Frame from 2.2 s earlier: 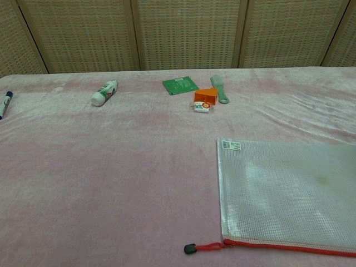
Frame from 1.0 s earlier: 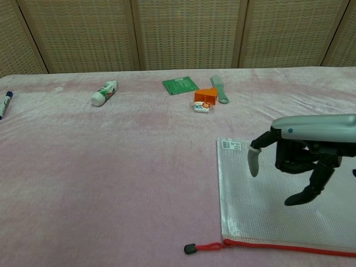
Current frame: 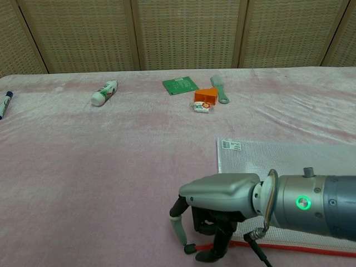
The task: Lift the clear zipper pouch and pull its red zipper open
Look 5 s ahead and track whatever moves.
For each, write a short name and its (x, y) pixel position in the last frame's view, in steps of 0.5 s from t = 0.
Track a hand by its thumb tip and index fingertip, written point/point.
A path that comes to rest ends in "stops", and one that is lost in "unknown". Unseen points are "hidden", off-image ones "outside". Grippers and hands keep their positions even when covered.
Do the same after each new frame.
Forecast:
clear mesh pouch with red zipper: (306, 195) (306, 195) (306, 195) (306, 195) (305, 193) (296, 188) (265, 176) (229, 165) (222, 161) (223, 160) (227, 160)
left robot hand: outside outside outside outside outside outside outside outside outside (101, 119)/(119, 76) (145, 109)/(159, 74)
right robot hand: (197, 258)/(185, 243) (205, 254)/(194, 242) (211, 251)/(203, 242) (211, 249)/(207, 245) (206, 239)/(203, 234) (195, 190)/(192, 185) (171, 101)/(168, 97) (152, 52)/(150, 47) (151, 45)/(152, 39) (154, 46)/(157, 40) (160, 50)/(161, 45)

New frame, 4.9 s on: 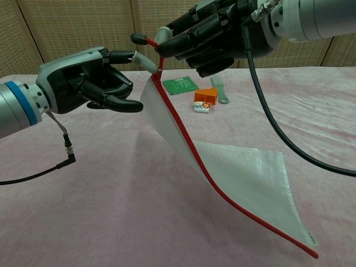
clear mesh pouch with red zipper: (226, 160) (229, 160) (229, 157) (228, 149) (217, 140) (206, 132) (201, 125) (201, 117) (197, 107) (194, 101) (189, 91)
orange rubber band: hidden hidden hidden hidden hidden hidden hidden hidden (237, 181) (229, 180) (229, 180)
left robot hand: (141, 107)/(156, 71) (160, 117)/(173, 85) (162, 105)/(165, 88) (164, 90)/(164, 82) (163, 77)/(162, 71) (158, 65)/(158, 61) (157, 54)/(156, 51) (158, 42)/(158, 40) (157, 28)/(157, 27) (153, 24)/(153, 23) (148, 9)/(148, 8)
right robot hand: (159, 50)/(161, 45) (161, 48)/(164, 43) (167, 47)/(168, 42) (176, 60)/(175, 54) (182, 79)/(180, 73) (186, 88)/(183, 81) (188, 84)/(184, 78) (187, 78)/(182, 73) (192, 93)/(188, 89) (200, 98)/(196, 95) (207, 103)/(202, 100)

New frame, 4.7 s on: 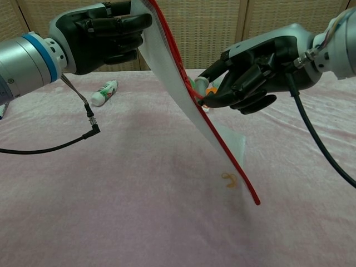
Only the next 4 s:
clear mesh pouch with red zipper: (192, 97) (186, 86) (181, 73) (175, 62) (168, 56) (165, 55) (138, 100) (111, 165) (102, 201)
left robot hand: (150, 19)/(150, 18) (146, 3)/(146, 2) (141, 0)/(141, 0) outside outside outside outside outside outside
right robot hand: (204, 101)/(200, 98) (209, 104)/(204, 101) (221, 110)/(217, 107) (241, 116)/(235, 115) (270, 126)/(264, 125) (285, 133)/(279, 132) (300, 143)/(270, 114) (332, 103)/(303, 60) (355, 58)/(344, 19)

